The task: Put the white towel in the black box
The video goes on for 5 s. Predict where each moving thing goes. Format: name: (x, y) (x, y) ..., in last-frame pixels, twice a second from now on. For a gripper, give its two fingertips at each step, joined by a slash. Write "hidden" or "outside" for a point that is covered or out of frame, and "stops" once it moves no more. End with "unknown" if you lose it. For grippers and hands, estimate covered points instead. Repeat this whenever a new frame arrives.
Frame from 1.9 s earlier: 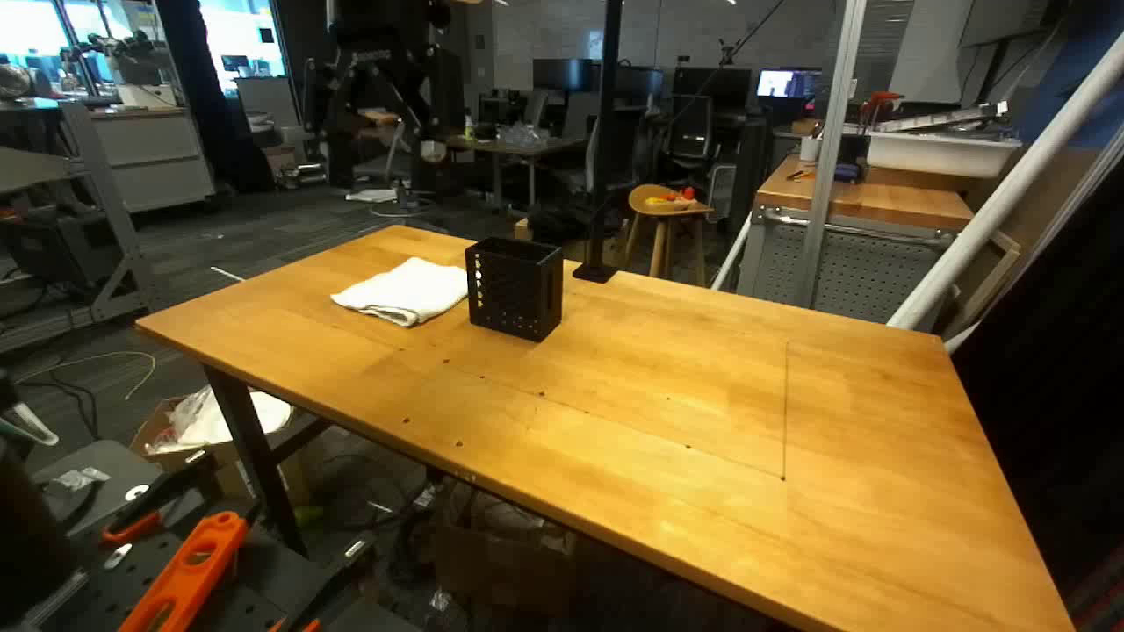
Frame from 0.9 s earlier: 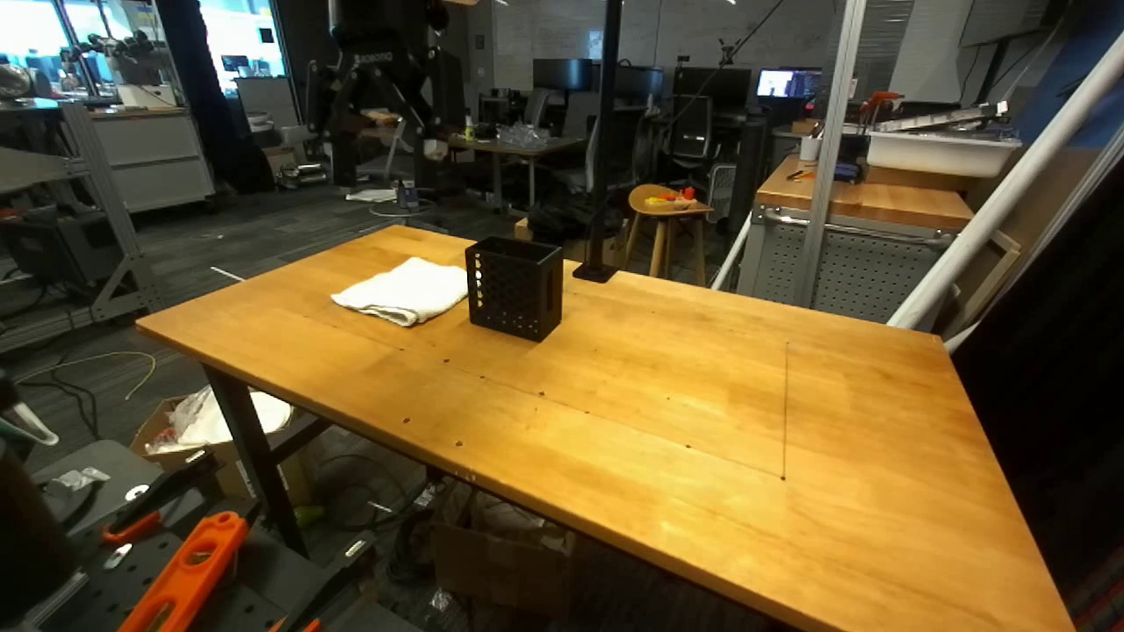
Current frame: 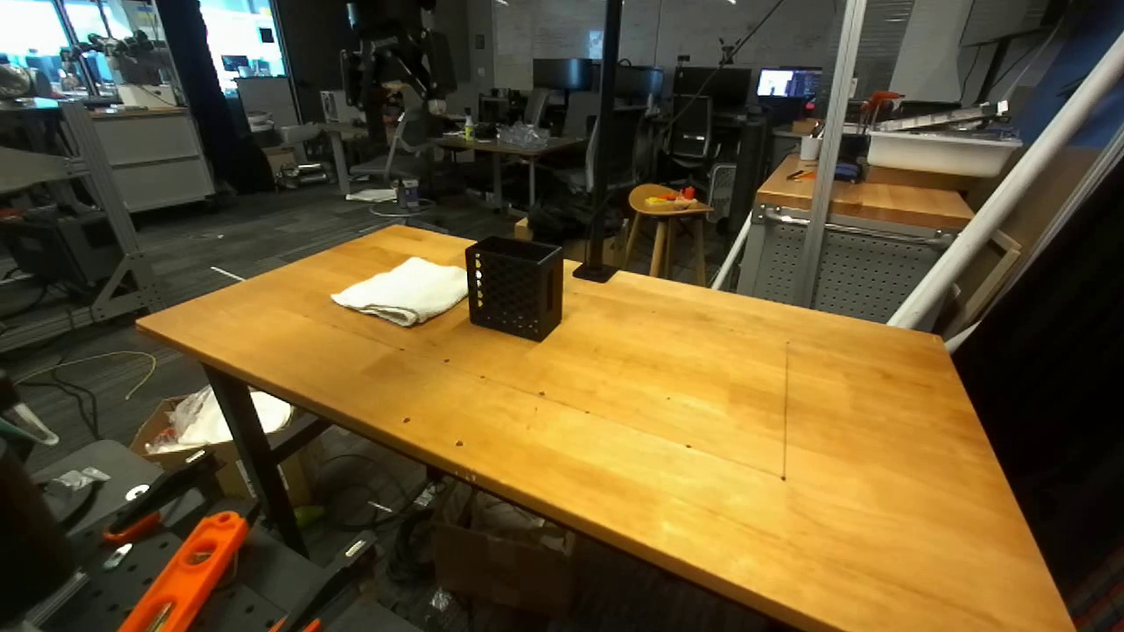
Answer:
white towel: (404, 291) (404, 291) (404, 291) (404, 291) (404, 291) (404, 291) (404, 291) (405, 289) (416, 284) (444, 263) (473, 204)
gripper: (436, 137)/(384, 144) (411, 133)/(369, 137) (423, 152)/(384, 155) (452, 203)/(414, 203) (441, 248)/(404, 246) (422, 278)/(386, 273) (426, 299)/(391, 294) (415, 295)/(400, 294) (427, 279)/(422, 278) (465, 249)/(460, 248) (493, 188)/(488, 187)

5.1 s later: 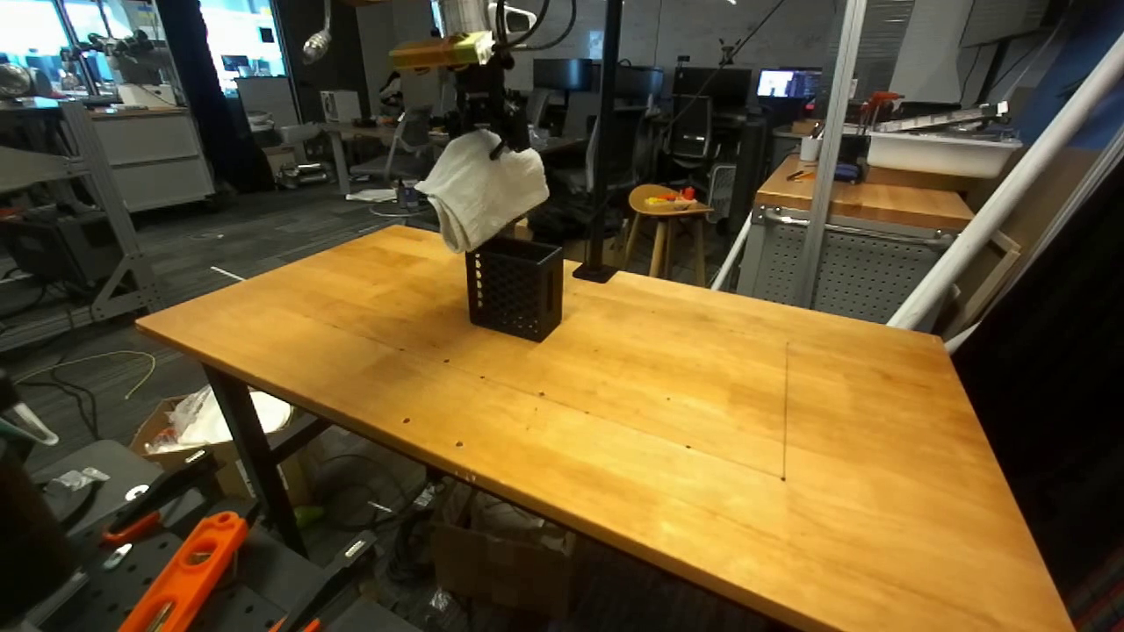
white towel: (481, 188) (499, 206) (506, 237) (502, 250) stops
gripper: (499, 175)/(494, 175) (515, 191)/(510, 191) (525, 226)/(519, 226) (512, 255)/(506, 254) (496, 269)/(491, 267) (500, 271)/(486, 266) (518, 244)/(477, 232) (511, 213)/(474, 207) (496, 208)/(482, 207) (510, 219)/(503, 219) (510, 243)/(504, 242)

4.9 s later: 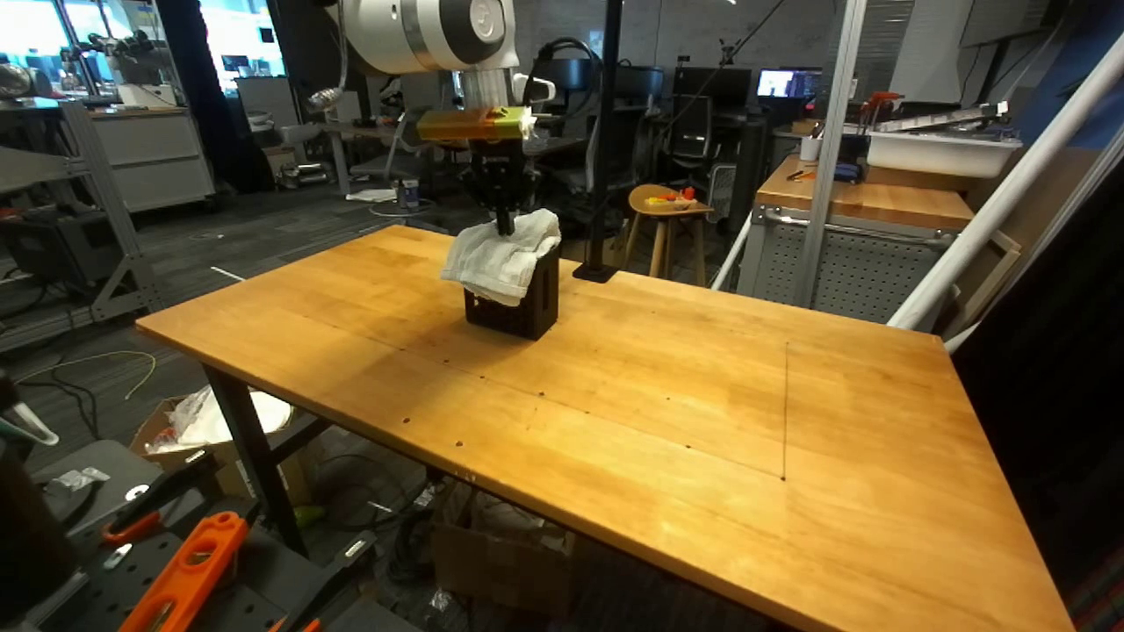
gripper: (512, 234)/(506, 234) (500, 268)/(494, 267) (493, 280)/(487, 279) (496, 272)/(490, 271) (508, 219)/(502, 219) (501, 194)/(495, 195) (513, 213)/(506, 213) (520, 237)/(514, 237) (514, 262)/(507, 261) (498, 286)/(492, 285) (493, 291)/(487, 290)

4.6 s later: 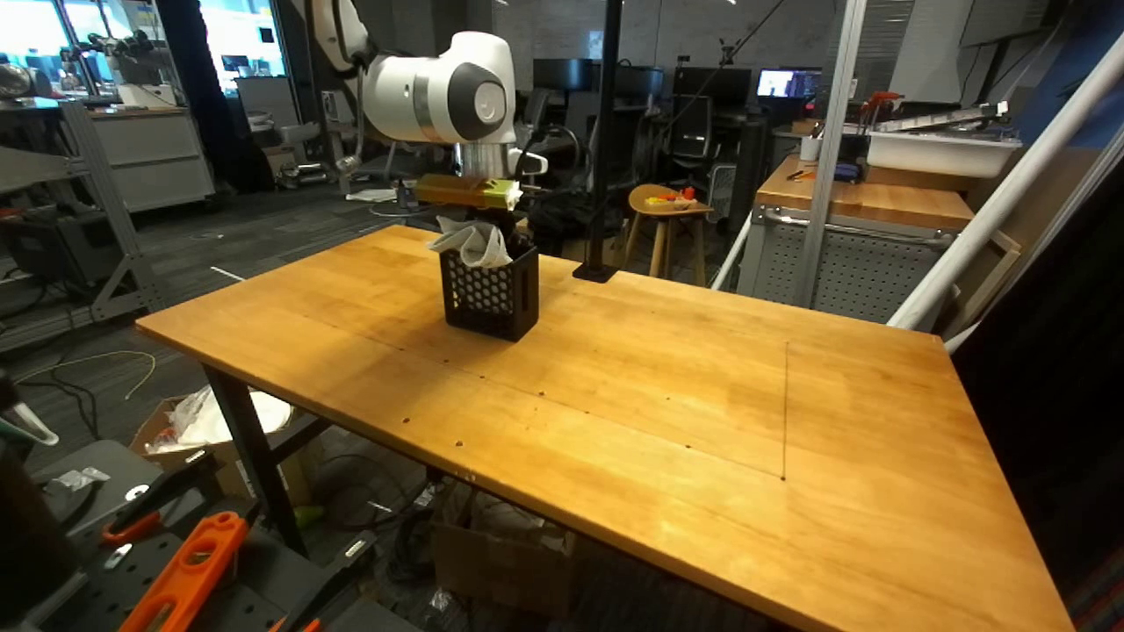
gripper: (495, 291)/(489, 290) (493, 287)/(487, 286) (493, 246)/(487, 246) (488, 202)/(481, 202) (472, 202)/(465, 203) (471, 218)/(464, 218) (483, 233)/(477, 233) (488, 246)/(482, 245) (486, 243)/(479, 243) (480, 266)/(474, 265) (482, 284)/(476, 283)

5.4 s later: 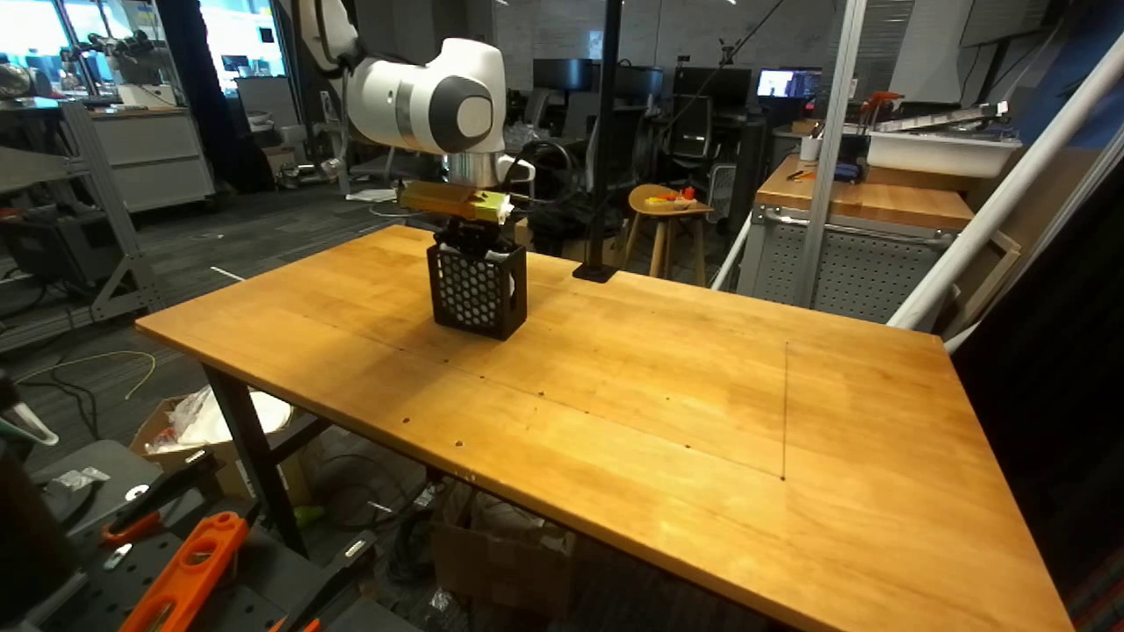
gripper: (478, 292)/(472, 291) (481, 277)/(474, 276) (489, 241)/(482, 240) (493, 248)/(486, 248) (495, 262)/(488, 262) (492, 279)/(485, 279) (487, 289)/(480, 289) (489, 284)/(483, 284) (486, 257)/(479, 258) (459, 240)/(452, 240) (456, 243)/(449, 244)

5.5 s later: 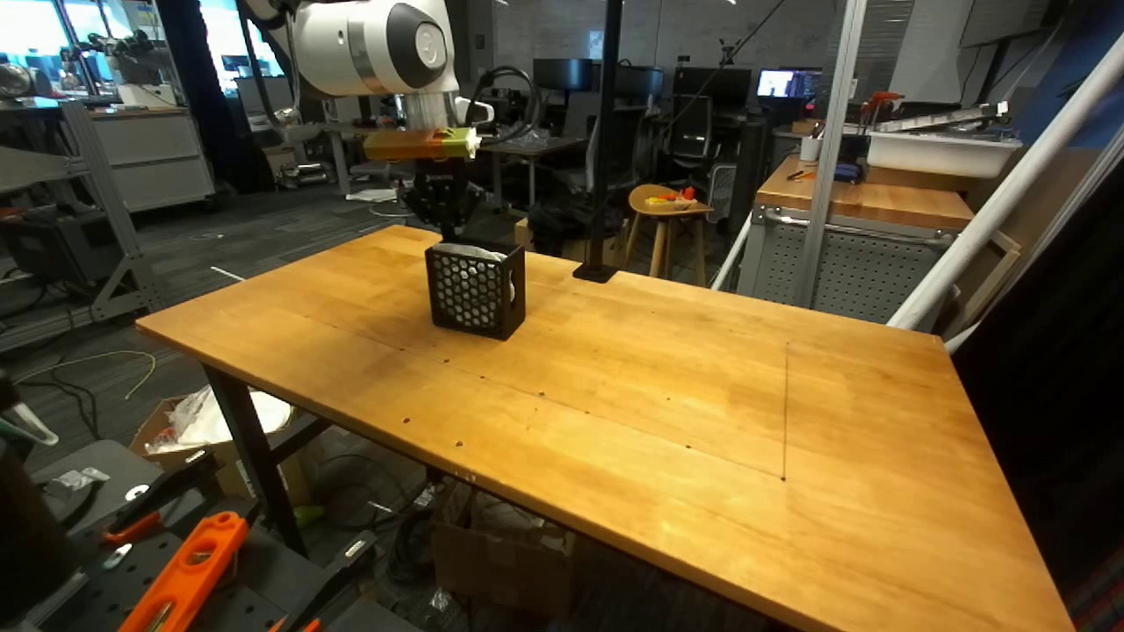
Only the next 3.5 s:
gripper: (457, 248)/(450, 248) (469, 274)/(462, 274) (488, 297)/(481, 297) (496, 298)/(489, 298) (501, 282)/(494, 282) (508, 242)/(501, 243) (519, 219)/(511, 220) (519, 206)/(510, 207)

